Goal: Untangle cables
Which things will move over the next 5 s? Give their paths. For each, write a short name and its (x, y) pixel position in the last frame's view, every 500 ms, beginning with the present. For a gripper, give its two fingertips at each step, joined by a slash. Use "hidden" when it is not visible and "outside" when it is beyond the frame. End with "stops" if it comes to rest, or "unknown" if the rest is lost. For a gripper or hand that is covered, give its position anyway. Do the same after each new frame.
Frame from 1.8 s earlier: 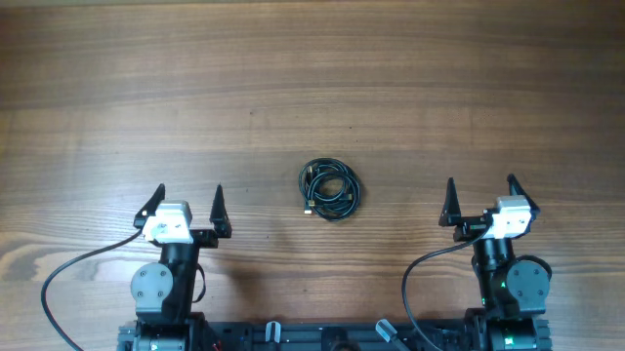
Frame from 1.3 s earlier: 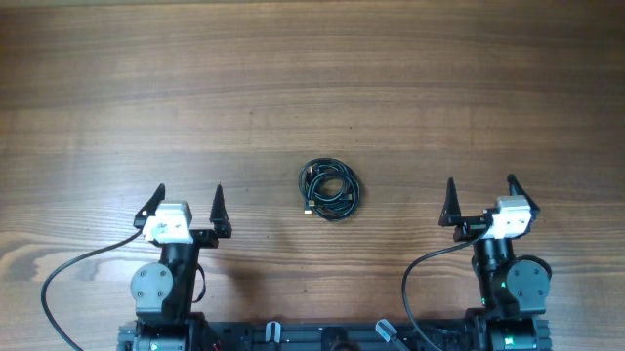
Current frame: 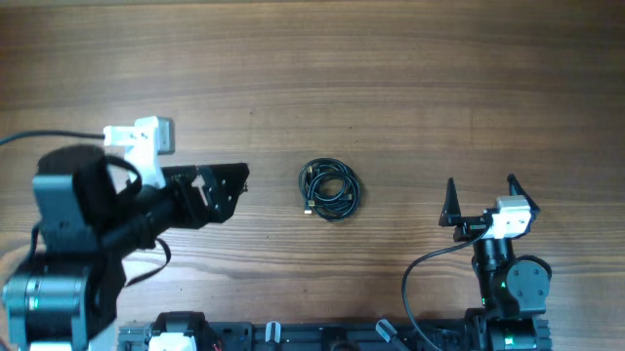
robot's left gripper: (197, 169)/(244, 167) (230, 176)/(281, 170) (229, 170)/(280, 164) (229, 170)/(280, 164) (236, 169)/(285, 163) (240, 168)/(289, 155) (241, 169)/(290, 156) (253, 172)/(303, 163) (254, 171)/(303, 161) (259, 170)/(308, 161) (271, 171)/(311, 166)
robot's right gripper: (451, 180)/(507, 176) (451, 180)/(507, 176) (451, 180)/(507, 176) (451, 180)/(507, 176) (451, 180)/(507, 177) (450, 180)/(506, 177) (450, 180)/(506, 177) (446, 179)/(501, 174) (419, 202)/(445, 185) (401, 165)/(424, 177) (388, 168)/(409, 181)

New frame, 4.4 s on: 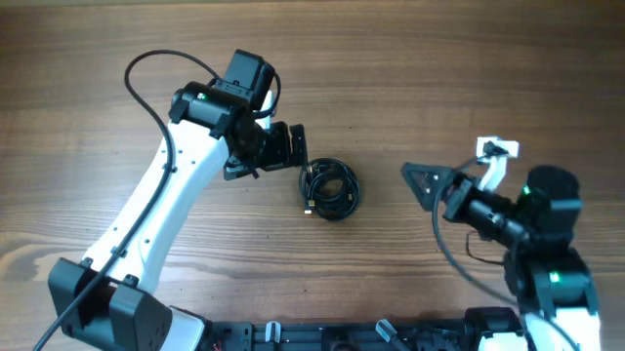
black cable with gold plugs: (329, 189) (329, 189) (329, 189) (329, 189) (328, 189) (330, 186) (342, 177) (355, 163) (365, 136) (358, 122) (329, 130)
robot's left gripper: (256, 169)/(305, 159) (270, 171)/(313, 165) (276, 177)/(308, 173) (283, 176)/(313, 175) (286, 175)/(306, 174) (299, 177)/(300, 177) (312, 161)/(313, 161) (327, 157)/(327, 157) (335, 108)/(335, 108) (335, 107)/(335, 107) (318, 111)/(318, 111)
robot's right gripper: (404, 168)/(428, 175) (388, 167)/(409, 181) (388, 168)/(409, 181) (388, 168)/(409, 181) (388, 168)/(409, 181) (387, 168)/(409, 181) (387, 168)/(409, 180) (387, 169)/(409, 180) (381, 183)/(398, 179) (389, 178)/(409, 181) (406, 170)/(430, 188)

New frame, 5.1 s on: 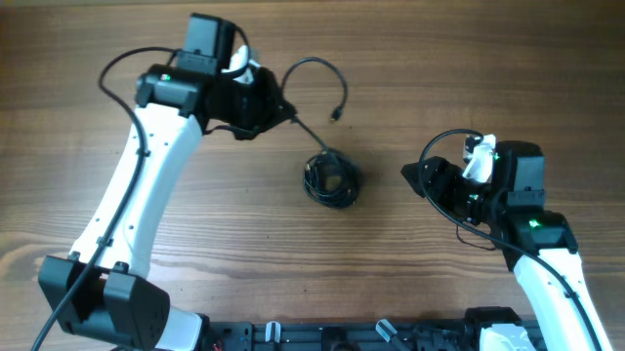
black cable with gold plugs: (323, 132) (350, 153) (358, 163) (353, 148) (333, 143) (404, 108) (496, 52) (555, 64) (578, 66) stops
robot's left gripper: (294, 113)/(294, 113) (322, 116)/(323, 116) (335, 130)/(335, 130) (327, 117)/(327, 117) (278, 110)/(278, 109) (219, 120)/(244, 79) (225, 131)/(256, 97) (256, 132)/(295, 109) stops
robot's right gripper: (404, 170)/(428, 187) (402, 167)/(429, 186) (390, 176)/(417, 180) (376, 195)/(392, 186) (390, 165)/(390, 165) (434, 86)/(435, 86) outside (582, 8)/(622, 38) (583, 80)/(623, 109) (586, 106)/(619, 130) (575, 75)/(592, 93)

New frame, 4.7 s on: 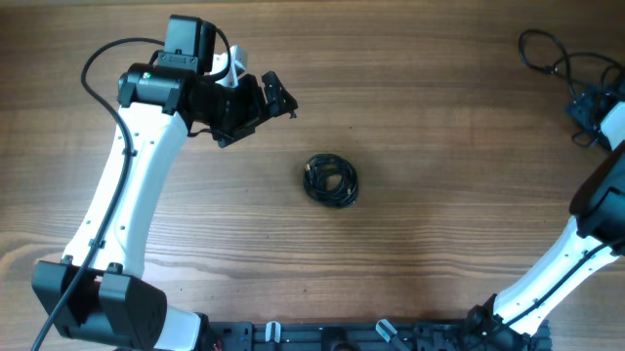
black cable with small plugs: (331, 181) (331, 181) (331, 181) (331, 181) (331, 181) (331, 181) (331, 181) (331, 181) (331, 178) (329, 160) (316, 157)
black cable with silver plug: (330, 180) (330, 180) (330, 180) (330, 180) (330, 180) (330, 180) (330, 180) (330, 180) (330, 177) (328, 160) (315, 157)
robot's left gripper: (256, 128)/(295, 106) (256, 128)/(295, 106) (232, 133)/(277, 112) (230, 134)/(275, 113) (229, 141)/(274, 120) (227, 144)/(272, 123) (225, 147)/(270, 126) (225, 143)/(270, 123) (212, 141)/(254, 116) stops
robot's right gripper: (583, 108)/(610, 130) (560, 52)/(584, 74) (512, 51)/(543, 90) (359, 122)/(403, 138) (336, 142)/(379, 155) (324, 135)/(365, 152) (332, 154)/(367, 147) (333, 167)/(349, 165) (339, 169)/(341, 169) (338, 152)/(339, 152) (330, 149)/(330, 149)

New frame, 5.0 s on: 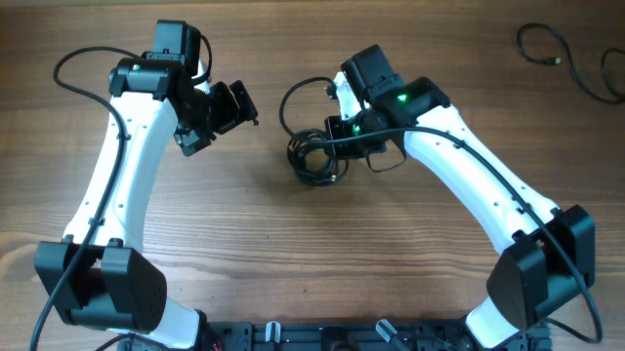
black cable with small plugs: (316, 157) (332, 159) (330, 162) (323, 164) (319, 157) (317, 135) (315, 113) (323, 88) (339, 83) (348, 116) (357, 148)
black cable with silver plug: (315, 157) (329, 159) (326, 163) (320, 168) (314, 165) (311, 148) (308, 131) (302, 118) (299, 124) (308, 148) (316, 173)
robot's left gripper: (212, 141)/(254, 116) (212, 141)/(254, 115) (212, 141)/(254, 116) (212, 141)/(254, 115) (212, 141)/(254, 115) (212, 141)/(254, 115) (212, 140)/(254, 115) (273, 140)/(295, 132) (235, 141)/(236, 140) (259, 145)/(264, 143) (284, 159)/(297, 154)
robot's right gripper: (330, 149)/(330, 149) (341, 151)/(342, 151) (336, 153)/(336, 153) (319, 150)/(326, 150) (311, 166)/(340, 167) (321, 165)/(321, 165) (335, 106)/(335, 106) (311, 83)/(312, 83) (431, 48)/(432, 48) (456, 107)/(456, 107) (406, 115)/(406, 116)

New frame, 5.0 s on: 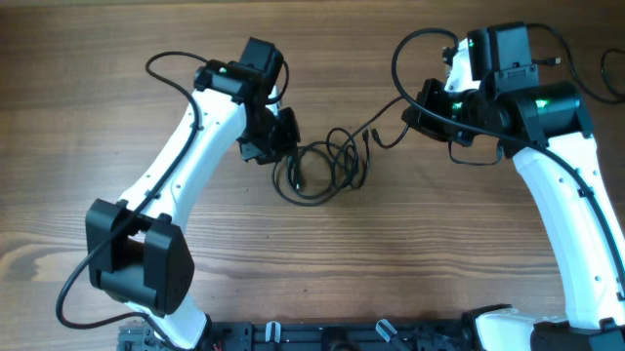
black cable with small plugs: (357, 148) (356, 114) (355, 80) (362, 94) (367, 107) (358, 97) (373, 95) (389, 93) (414, 107) (436, 121) (436, 124)
black cable with silver plug: (316, 173) (326, 153) (336, 133) (340, 150) (343, 165) (328, 161) (311, 154) (294, 148) (338, 152) (386, 158) (386, 159)
robot's left gripper: (284, 159)/(297, 154) (258, 152)/(284, 140) (228, 148)/(261, 127) (281, 149)/(317, 137) (307, 145)/(335, 135) (320, 134)/(326, 132) (284, 135)/(285, 134) (274, 135)/(278, 134) (274, 135)/(284, 131) (303, 141)/(331, 131) (336, 167)/(355, 161)
robot's right gripper: (406, 115)/(406, 116) (411, 109)/(412, 109) (394, 41)/(394, 41) (393, 49)/(393, 49) (385, 52)/(386, 52) (379, 43)/(379, 43) outside outside (573, 65)/(573, 66) (476, 54)/(476, 54) (476, 60)/(476, 60)

